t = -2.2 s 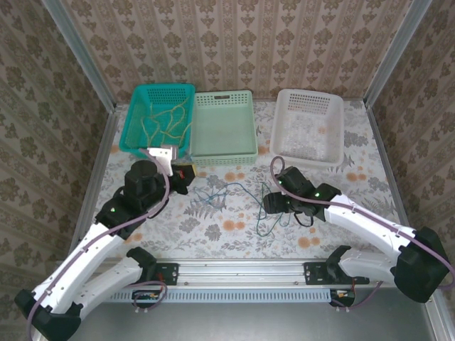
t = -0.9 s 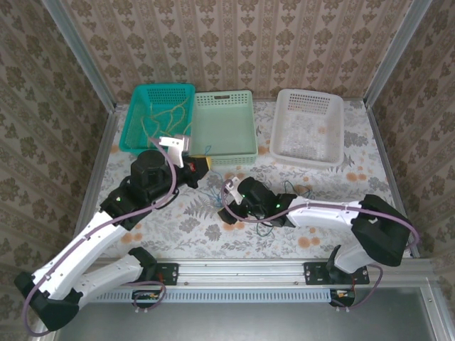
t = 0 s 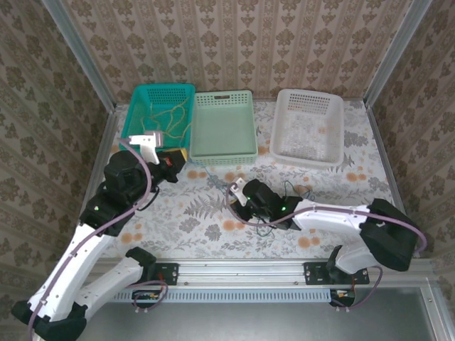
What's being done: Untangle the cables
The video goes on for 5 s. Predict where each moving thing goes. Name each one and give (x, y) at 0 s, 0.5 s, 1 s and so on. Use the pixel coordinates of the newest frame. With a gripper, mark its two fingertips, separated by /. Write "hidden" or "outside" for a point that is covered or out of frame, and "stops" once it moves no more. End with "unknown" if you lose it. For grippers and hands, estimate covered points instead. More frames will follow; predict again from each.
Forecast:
blue cable: (203, 169) (204, 163) (203, 148) (202, 135) (202, 122) (223, 125) (229, 135) stops
blue cable: (238, 202) (255, 207) (260, 211) (260, 211) (259, 211) (259, 211) (259, 211) (259, 211) (259, 211) (258, 208) (257, 202)
robot's left gripper: (184, 150)/(184, 150) (179, 144)/(179, 144) (170, 126)/(170, 126) (172, 121)/(172, 121) (186, 99)/(186, 99) (216, 99)/(216, 99) (220, 114)/(230, 115) (214, 121)/(236, 128) (203, 163)/(225, 171) (199, 167)/(221, 175) (198, 168)/(220, 176)
robot's right gripper: (232, 203)/(233, 202) (251, 203)/(253, 201) (261, 202)/(263, 201) (257, 204)/(269, 197) (258, 205)/(273, 197) (260, 202)/(276, 195) (262, 201)/(278, 194) (265, 204)/(278, 199) (264, 213)/(277, 208) (267, 209)/(271, 208) (265, 195)/(265, 195)

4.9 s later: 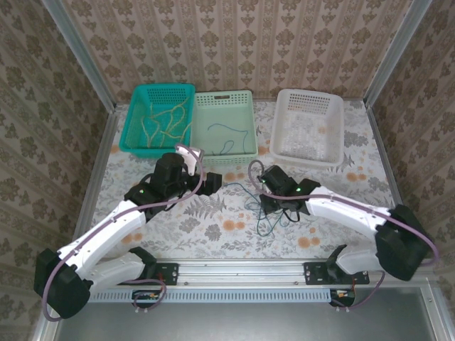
blue cable: (257, 205) (255, 190) (254, 189) (256, 190) (257, 190) (249, 184) (232, 175) (228, 172) (224, 168) (222, 166) (222, 155)
robot's left gripper: (197, 168)/(219, 176) (213, 170)/(232, 181) (231, 176)/(239, 183) (232, 175)/(232, 175) (228, 175)/(228, 175) (223, 172)/(223, 172) (214, 168)/(214, 168) (212, 163)/(213, 163) (212, 160)/(212, 160) (201, 155)/(201, 155) (184, 152)/(184, 152)
robot's right gripper: (266, 200)/(267, 200) (258, 181)/(259, 181) (258, 178)/(258, 177) (266, 181)/(266, 181) (264, 179)/(264, 179) (261, 176)/(263, 175) (258, 192)/(278, 181) (239, 200)/(259, 190) (225, 197)/(242, 187) (235, 193)/(235, 193) (268, 189)/(269, 188)

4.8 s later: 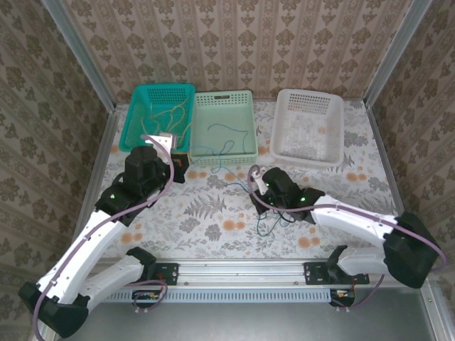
blue cable: (220, 163) (225, 143) (230, 122) (231, 126) (232, 132) (234, 136) stops
green cable: (282, 197) (282, 197) (282, 197) (282, 197) (282, 197) (282, 197) (282, 197) (282, 197) (279, 187) (282, 174) (280, 169)
robot's left gripper: (187, 155)/(187, 155) (182, 140)/(182, 140) (197, 115)/(197, 115) (201, 112)/(216, 114) (193, 117)/(217, 122) (203, 144)/(227, 153) (211, 177)/(234, 189) (210, 181)/(234, 191) (209, 182)/(233, 192) stops
robot's right gripper: (252, 195)/(252, 194) (279, 179)/(279, 179) (256, 145)/(256, 145) (241, 134)/(241, 134) (231, 140)/(251, 142) (243, 151)/(267, 147) (277, 188)/(297, 187) (281, 196)/(291, 195) (285, 188)/(285, 188) (289, 171)/(290, 171) (300, 153)/(300, 153)

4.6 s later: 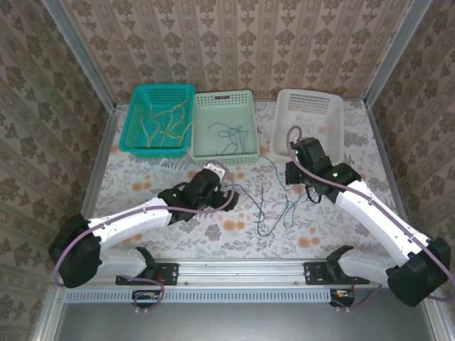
green cable: (283, 172) (279, 169) (274, 166) (272, 173) (264, 176) (278, 170) (291, 163) (302, 148) (311, 126) (307, 128) (308, 128)
robot's left gripper: (210, 184)/(234, 194) (213, 185)/(236, 196) (250, 184)/(262, 208) (260, 177)/(268, 201) (266, 180)/(270, 199) (264, 187)/(265, 188) (268, 178)/(268, 178) (262, 174)/(270, 187) (232, 163)/(252, 184) (213, 165)/(235, 183) (215, 171)/(236, 188)
robot's right gripper: (292, 168)/(292, 168) (296, 154)/(297, 154) (281, 165)/(282, 165) (276, 173)/(277, 173) (271, 176)/(271, 176) (275, 169)/(276, 169) (289, 161)/(290, 160) (303, 155)/(304, 155) (322, 117)/(322, 117) (309, 119)/(310, 119) (297, 120)/(320, 126)

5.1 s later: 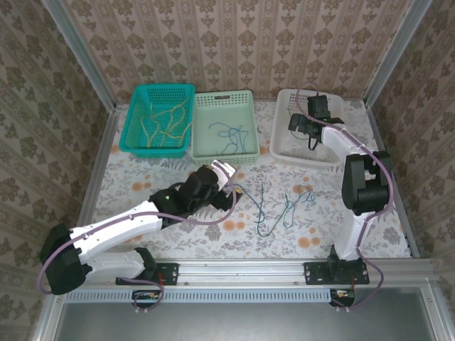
blue cable: (250, 200) (250, 200) (250, 200) (250, 200) (250, 200) (250, 200) (250, 199) (250, 189) (242, 149) (236, 119) (235, 129)
robot's left gripper: (216, 172)/(237, 189) (225, 182)/(243, 197) (243, 208)/(255, 221) (254, 217)/(265, 227) (254, 219)/(263, 227) (255, 219)/(263, 227) (257, 223)/(259, 225) (263, 210)/(263, 210) (249, 162)/(249, 162) (241, 131)/(241, 132) (241, 143)/(244, 144)
robot's right gripper: (296, 124)/(319, 130) (289, 135)/(311, 141) (288, 155)/(307, 161) (287, 158)/(306, 164) (287, 158)/(307, 164) (288, 157)/(307, 164) (290, 156)/(309, 163) (291, 162)/(311, 169) (286, 167)/(307, 172) (285, 181)/(305, 185) (293, 202)/(308, 207)

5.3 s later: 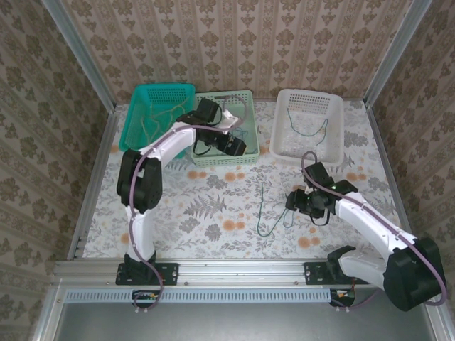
green cable: (271, 215) (271, 215) (271, 215) (268, 214) (260, 192) (257, 177) (259, 173) (267, 165) (290, 149) (311, 129) (310, 131)
robot's left gripper: (234, 146)/(245, 152) (238, 159)/(251, 173) (229, 175)/(244, 188) (222, 176)/(238, 189) (226, 175)/(241, 184) (233, 169)/(247, 174) (241, 167)/(243, 168) (240, 171)/(240, 171) (234, 176)/(234, 176) (219, 171)/(231, 170) (212, 173)/(228, 173)
robot's right gripper: (290, 206)/(303, 210) (282, 209)/(295, 213) (271, 219)/(283, 222) (275, 222)/(279, 223) (264, 186)/(265, 186) (265, 183)/(266, 183) (268, 175)/(268, 175) (280, 169)/(281, 169) (295, 159)/(296, 159) (333, 134)/(333, 134) (320, 142)/(320, 143)

